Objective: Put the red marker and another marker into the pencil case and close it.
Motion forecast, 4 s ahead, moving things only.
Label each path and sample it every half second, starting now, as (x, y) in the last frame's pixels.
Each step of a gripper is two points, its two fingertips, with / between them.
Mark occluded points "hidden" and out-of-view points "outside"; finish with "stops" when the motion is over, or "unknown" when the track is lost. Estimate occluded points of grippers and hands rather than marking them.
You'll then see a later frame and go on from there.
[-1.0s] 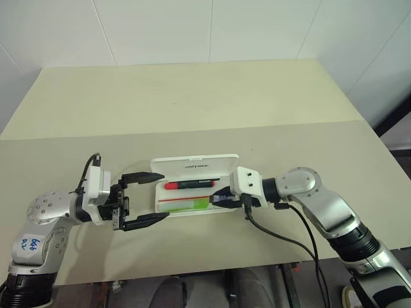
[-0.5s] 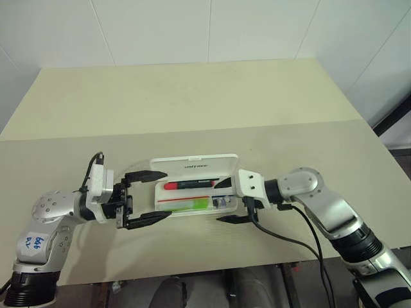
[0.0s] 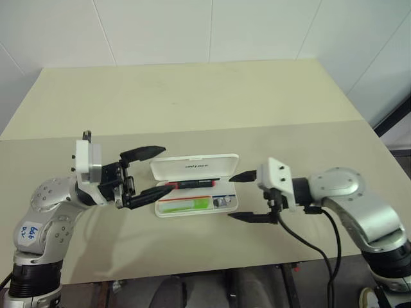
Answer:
white pencil case: (195, 185) (195, 185) (195, 185) (196, 190) (197, 194) stops
left gripper: (166, 149)/(175, 187) (160, 135)/(166, 157) (155, 122)/(157, 127) (164, 145)/(164, 147) (175, 176)/(175, 178) (175, 184)/(175, 186) (176, 192)/(176, 194) (180, 189)/(180, 193) (195, 161)/(196, 172)
right gripper: (229, 180)/(227, 215) (252, 171)/(245, 204) (276, 162)/(262, 193) (292, 168)/(276, 199) (302, 176)/(286, 207) (302, 179)/(287, 211) (301, 181)/(287, 215) (300, 182)/(288, 216) (292, 175)/(285, 210)

